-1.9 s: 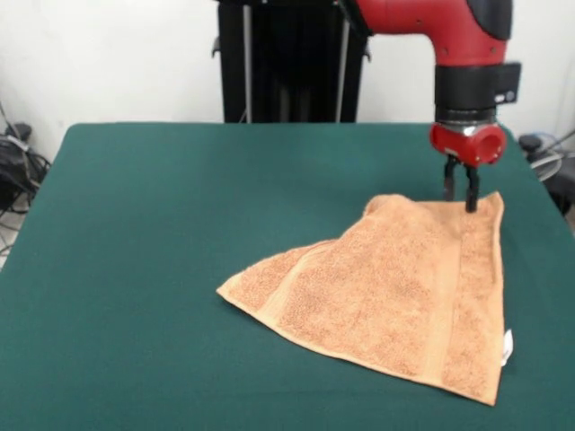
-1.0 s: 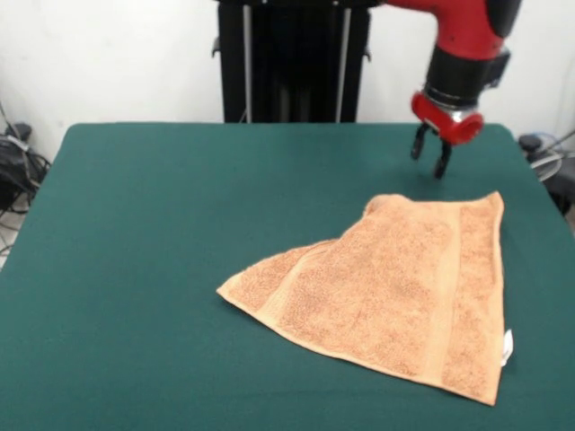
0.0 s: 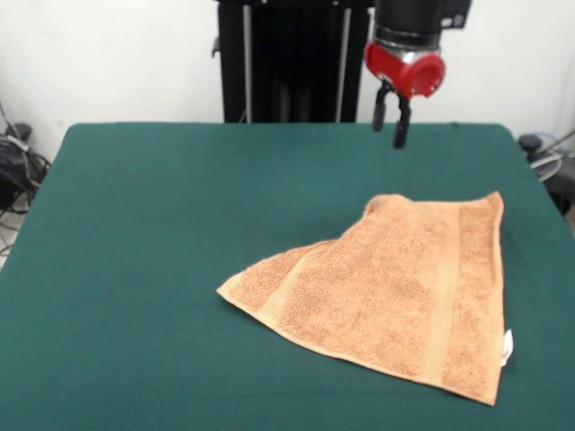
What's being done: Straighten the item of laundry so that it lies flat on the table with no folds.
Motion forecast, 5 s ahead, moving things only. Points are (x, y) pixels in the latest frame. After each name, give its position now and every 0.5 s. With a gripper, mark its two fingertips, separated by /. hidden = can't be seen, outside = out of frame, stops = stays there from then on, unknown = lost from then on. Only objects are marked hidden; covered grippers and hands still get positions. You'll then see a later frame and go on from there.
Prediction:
orange towel: (395, 294) (395, 294) (395, 294) (395, 294) (396, 295) (408, 308) (426, 342) (435, 354) stops
gripper: (393, 141)/(376, 128) (384, 150)/(367, 137) (382, 190)/(364, 177) (391, 230)/(372, 216) (414, 269)/(395, 255) (426, 293)/(405, 280) (453, 328)/(429, 314) (459, 320)/(434, 307) (412, 213)/(392, 200) (426, 164)/(403, 151) (434, 184)/(411, 170)

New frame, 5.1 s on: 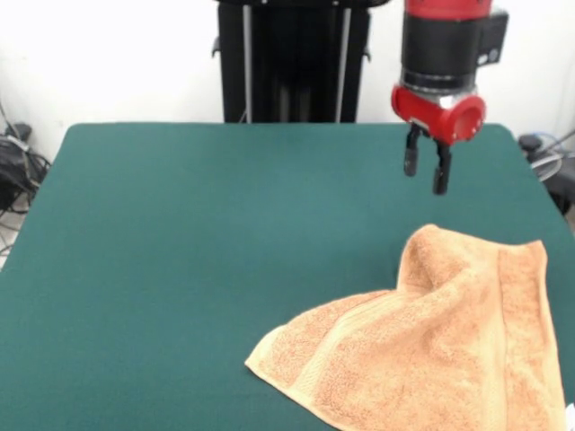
gripper: (433, 195)/(410, 181) (403, 215)/(383, 200) (355, 219)/(339, 203) (351, 235)/(334, 220) (365, 240)/(346, 228) (406, 234)/(384, 224) (407, 258)/(387, 246) (386, 281)/(369, 266) (396, 302)/(379, 287) (396, 304)/(380, 289) (392, 299)/(372, 285)

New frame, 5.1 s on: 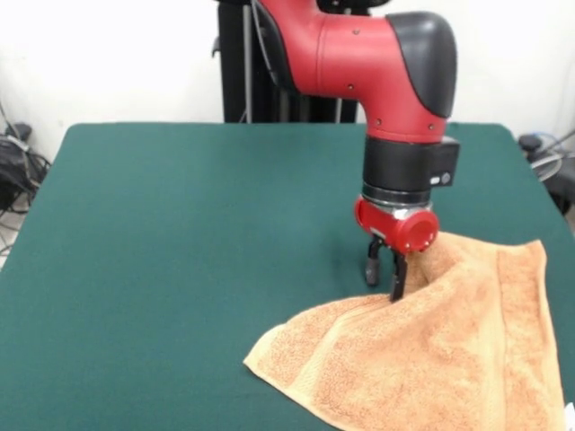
gripper: (387, 297)/(368, 283) (334, 279)/(314, 263) (254, 241)/(237, 223) (245, 230)/(230, 212) (288, 232)/(272, 216) (350, 229)/(331, 216) (402, 230)/(379, 219) (443, 240)/(418, 231) (470, 255)/(444, 247) (470, 267)/(447, 258) (470, 278)/(448, 268)

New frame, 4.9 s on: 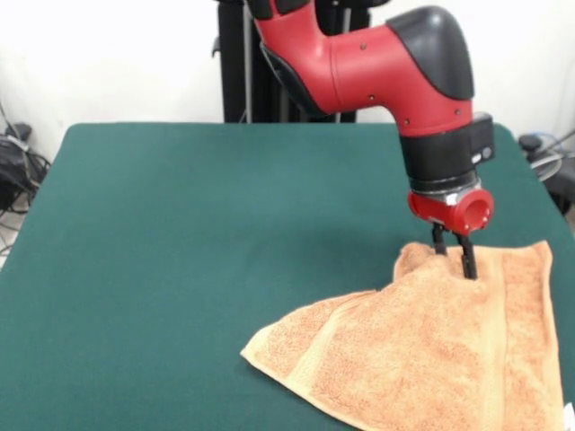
orange towel: (435, 354) (436, 355) (437, 356) (437, 356) (437, 355) (436, 355) (435, 355) (434, 354) (427, 354) (409, 356) (388, 357)
gripper: (470, 277)/(448, 268) (473, 280)/(450, 271) (452, 272)/(452, 272) (452, 273)/(452, 273) (451, 273)/(451, 273) (448, 273)/(448, 273) (447, 272)/(447, 272) (444, 272)/(444, 272) (433, 271)/(433, 271) (381, 271)/(381, 271) (347, 267)/(347, 267)

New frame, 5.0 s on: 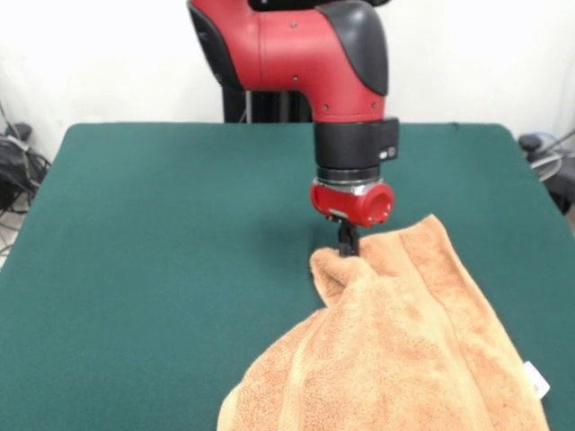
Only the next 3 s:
orange towel: (386, 356) (385, 354) (383, 337) (374, 306) (364, 278) (358, 251) (356, 243)
gripper: (349, 268)/(349, 268) (347, 263)/(347, 263) (355, 245)/(355, 245) (356, 218)/(356, 218) (356, 195)/(356, 195) (363, 177)/(363, 177) (363, 172)/(363, 172)

